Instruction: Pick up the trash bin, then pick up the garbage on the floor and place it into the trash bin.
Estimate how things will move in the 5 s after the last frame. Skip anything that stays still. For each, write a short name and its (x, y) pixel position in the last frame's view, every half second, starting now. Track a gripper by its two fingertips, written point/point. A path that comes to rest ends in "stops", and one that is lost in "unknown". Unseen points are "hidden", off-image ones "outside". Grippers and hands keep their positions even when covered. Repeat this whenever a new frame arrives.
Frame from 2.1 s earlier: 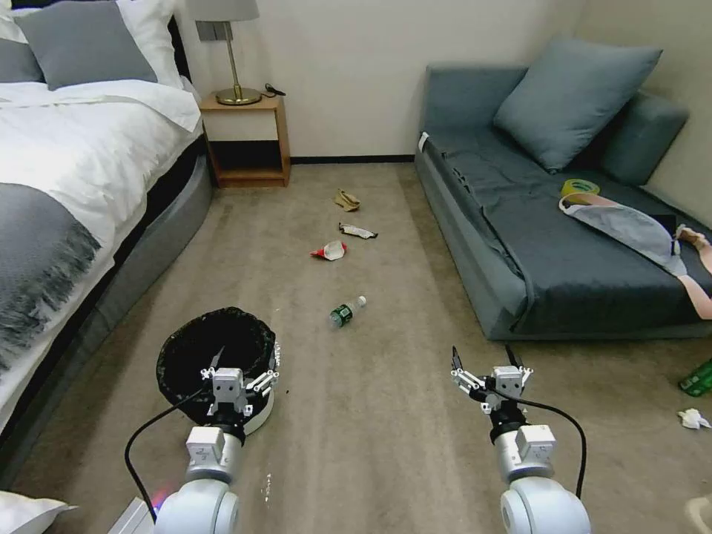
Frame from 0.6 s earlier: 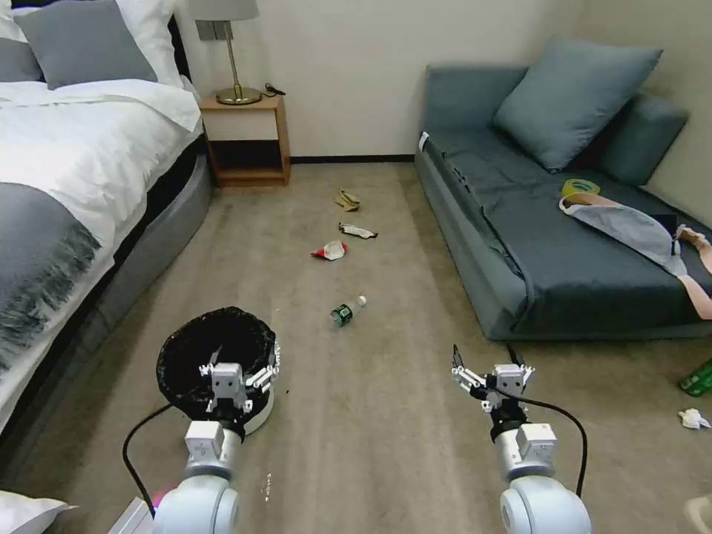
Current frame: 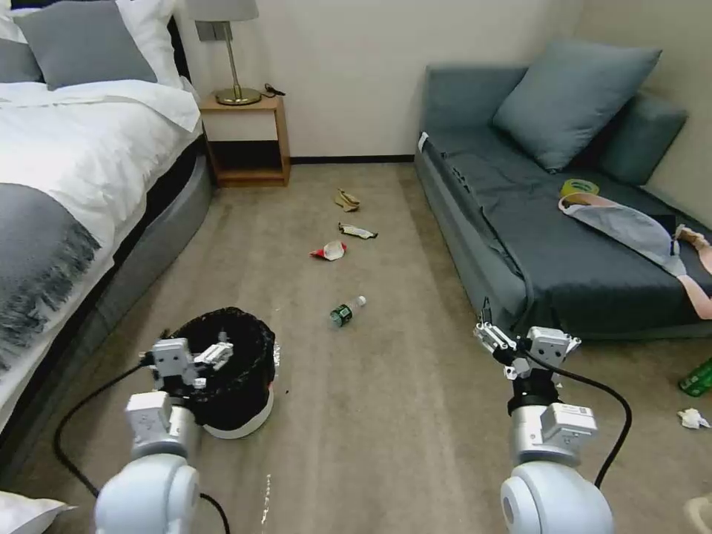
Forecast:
trash bin with black liner: (218, 372) (218, 372) (218, 372) (218, 372) (217, 372) (215, 375) (207, 363) (204, 351) (207, 353) (204, 354) (201, 352)
clear plastic bottle with green label: (347, 311) (347, 311) (347, 311) (347, 311) (347, 311) (347, 311) (347, 311) (347, 311) (347, 311) (348, 315) (347, 328)
robot's left gripper: (161, 337)/(218, 329) (127, 369)/(180, 349) (148, 384)/(194, 363) (148, 394)/(192, 372) (160, 392)/(183, 381) (168, 392)/(171, 390) (142, 358)/(144, 358) (136, 353)/(138, 352) (151, 358)/(152, 358) (145, 360)/(146, 359) (141, 358)/(142, 357)
robot's right gripper: (552, 311)/(488, 302) (547, 310)/(483, 301) (548, 309)/(484, 301) (545, 309)/(482, 300) (546, 309)/(483, 300) (548, 308)/(484, 300) (557, 287)/(494, 275) (569, 274)/(504, 264) (565, 276)/(500, 267) (562, 277)/(497, 269) (557, 279)/(493, 271)

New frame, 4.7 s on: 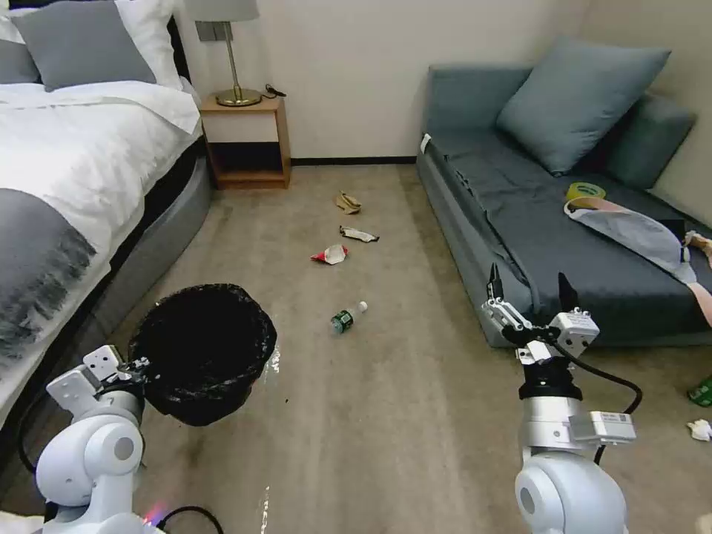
trash bin with black liner: (202, 354) (200, 351) (198, 349) (198, 349) (197, 349) (197, 348) (200, 350) (196, 351) (191, 350) (188, 345) (182, 352)
clear plastic bottle with green label: (348, 318) (347, 334) (345, 351) (344, 377) (344, 407) (344, 432) stops
crumpled red and white paper cup: (332, 255) (330, 265) (328, 276) (327, 292) (326, 310) (324, 324) stops
robot's left gripper: (143, 359)/(144, 359) (138, 356)/(140, 355) (137, 355)/(139, 354) (137, 354)/(138, 353) (136, 356)/(137, 355) (137, 355)/(139, 354) (141, 355)/(142, 354) (137, 358)/(139, 357) (128, 354)/(130, 353) (123, 351)/(125, 351) (117, 356)/(119, 355)
robot's right gripper: (559, 278)/(495, 270) (555, 279)/(491, 271) (551, 277)/(487, 270) (548, 276)/(485, 270) (543, 275)/(481, 271) (531, 274)/(471, 271) (484, 262)/(429, 269) (413, 272)/(372, 297) (356, 324)/(335, 363) (353, 391)/(360, 435) (341, 395)/(356, 433)

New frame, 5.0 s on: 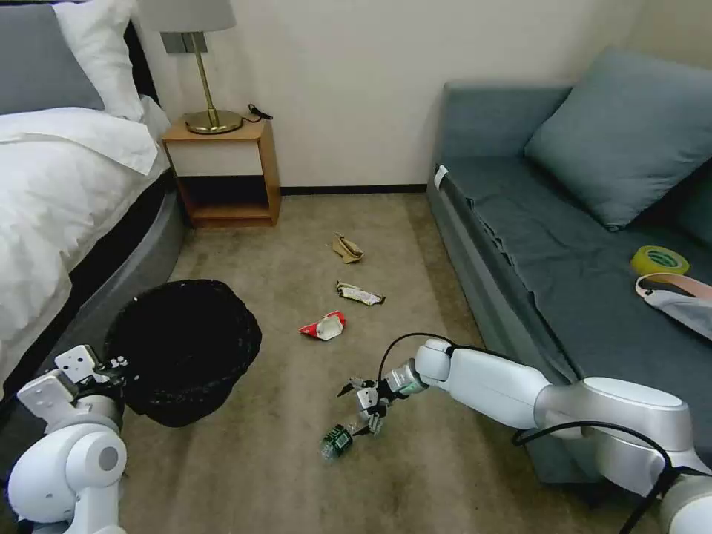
trash bin with black liner: (182, 352) (179, 352) (179, 354) (179, 357) (180, 359) (184, 362) (196, 367) (215, 371) (228, 372) stops
clear plastic bottle with green label: (344, 437) (344, 437) (344, 437) (342, 441) (341, 437) (340, 425) (348, 377) (315, 320) (251, 315) (209, 335) (209, 345)
robot's left gripper: (117, 356)/(119, 355) (113, 357)/(115, 356) (114, 361)/(116, 360) (114, 366)/(115, 365) (113, 366)/(115, 365) (117, 368)/(118, 368) (133, 371)/(135, 370) (155, 374)/(156, 373) (170, 372)/(171, 371) stops
robot's right gripper: (341, 395)/(356, 433) (347, 403)/(363, 440) (348, 413)/(364, 449) (347, 421)/(359, 451) (350, 431)/(356, 445) (344, 424)/(347, 432) (366, 371)/(368, 380) (331, 314)/(329, 324) (261, 312)/(257, 322) (227, 341)/(223, 351) (235, 334)/(221, 365)

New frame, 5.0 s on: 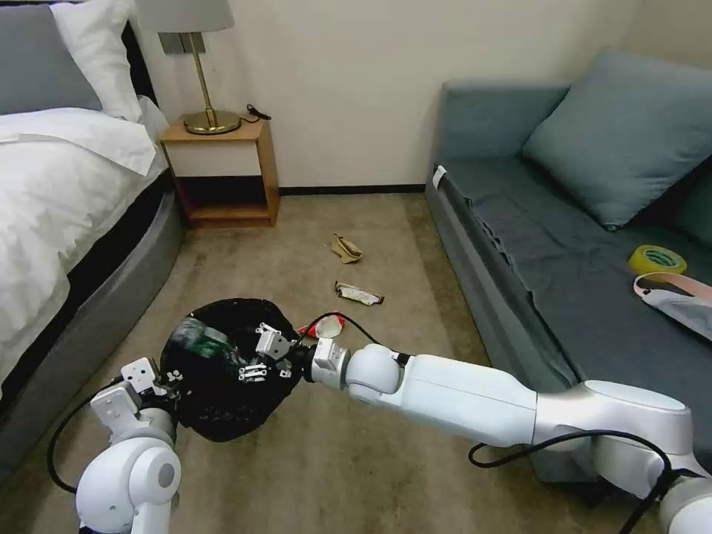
trash bin with black liner: (231, 369) (234, 370) (229, 370) (230, 369) (237, 369) (236, 369) (230, 369) (224, 368) (220, 368) stops
clear plastic bottle with green label: (209, 345) (233, 380) (228, 379) (229, 378) (236, 379) (235, 379) (230, 378) (226, 378) (222, 378) stops
crumpled red and white paper cup: (324, 327) hidden hidden (324, 327) (324, 327) (324, 327) (324, 327) (323, 335) (321, 358) (319, 382) (317, 406)
robot's left gripper: (172, 369)/(173, 368) (173, 370)/(174, 369) (166, 370)/(168, 370) (167, 368)/(169, 368) (178, 367)/(180, 367) (179, 366)/(180, 365) (169, 368)/(171, 367) (163, 369)/(164, 368) (159, 369)/(161, 368) stops
robot's right gripper: (235, 334)/(221, 365) (252, 285)/(226, 331) (370, 201)/(327, 233) (509, 214)/(448, 225) (548, 279)/(480, 275) (515, 286)/(450, 288) (500, 287)/(438, 292) (495, 286)/(434, 292) (493, 286)/(431, 292) (490, 287)/(429, 293) (486, 287)/(425, 294)

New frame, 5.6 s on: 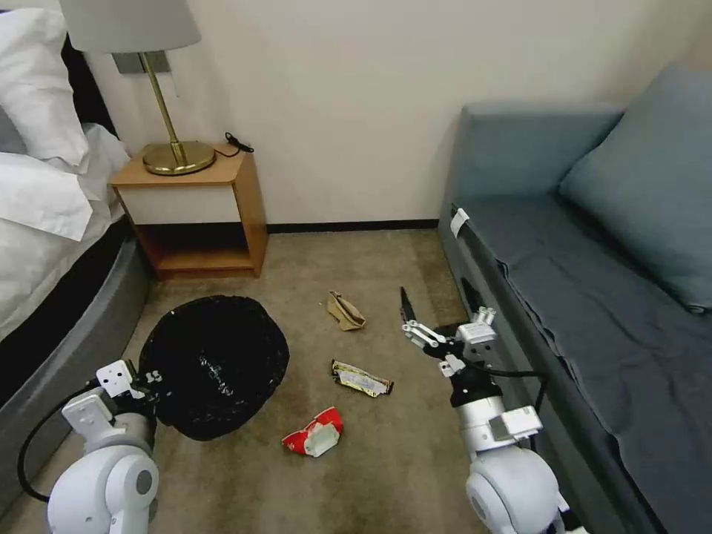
trash bin with black liner: (214, 367) (211, 363) (198, 366) (194, 368) (190, 370) (190, 371) (190, 373) (191, 374) (191, 374) (193, 376) (197, 377)
clear plastic bottle with green label: (216, 376) (216, 373) (202, 376) (199, 378) (196, 379) (195, 381) (196, 383) (196, 384) (197, 384) stops
crumpled red and white paper cup: (315, 434) (315, 434) (315, 434) (315, 434) (315, 434) (315, 434) (315, 434) (314, 433) (313, 433) (318, 412) (333, 361)
robot's left gripper: (151, 368)/(153, 368) (148, 365)/(150, 364) (133, 370)/(135, 370) (128, 374)/(130, 373) (123, 376)/(125, 375) (125, 378)/(126, 377) (125, 379)/(127, 378) stops
robot's right gripper: (463, 283)/(405, 293) (380, 278)/(341, 307) (324, 350)/(315, 394) (317, 396)/(324, 440) (316, 405)/(324, 446) (319, 412)/(327, 451) (320, 414)/(328, 450) (324, 421)/(329, 449) (324, 431)/(325, 438) (321, 420)/(321, 420) (343, 376)/(343, 376)

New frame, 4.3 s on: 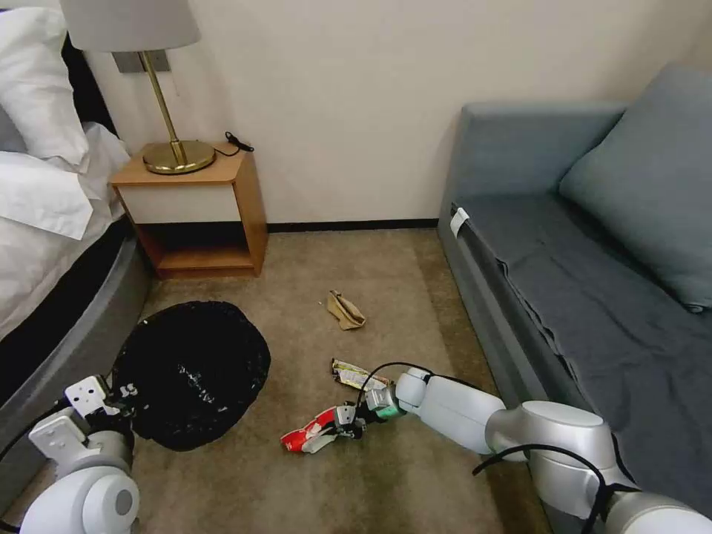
trash bin with black liner: (191, 375) (195, 377) (200, 378) (208, 377) (206, 374) stops
clear plastic bottle with green label: (197, 385) (199, 387) (203, 388) (210, 388) (209, 383) stops
crumpled red and white paper cup: (313, 433) (327, 381) (325, 332) (259, 293) (199, 347) (214, 386) (220, 401) stops
robot's left gripper: (126, 381)/(128, 380) (130, 381)/(131, 380) (135, 383)/(137, 383) (144, 381)/(146, 380) (143, 378)/(144, 377) stops
robot's right gripper: (324, 431)/(324, 432) (326, 401)/(326, 401) (349, 334)/(349, 335) (288, 301)/(288, 301) (215, 357)/(215, 357) (217, 357)/(213, 367) (240, 314)/(222, 351) (398, 211)/(353, 238) (526, 213)/(464, 216) (502, 277)/(442, 276) (483, 280)/(425, 283)

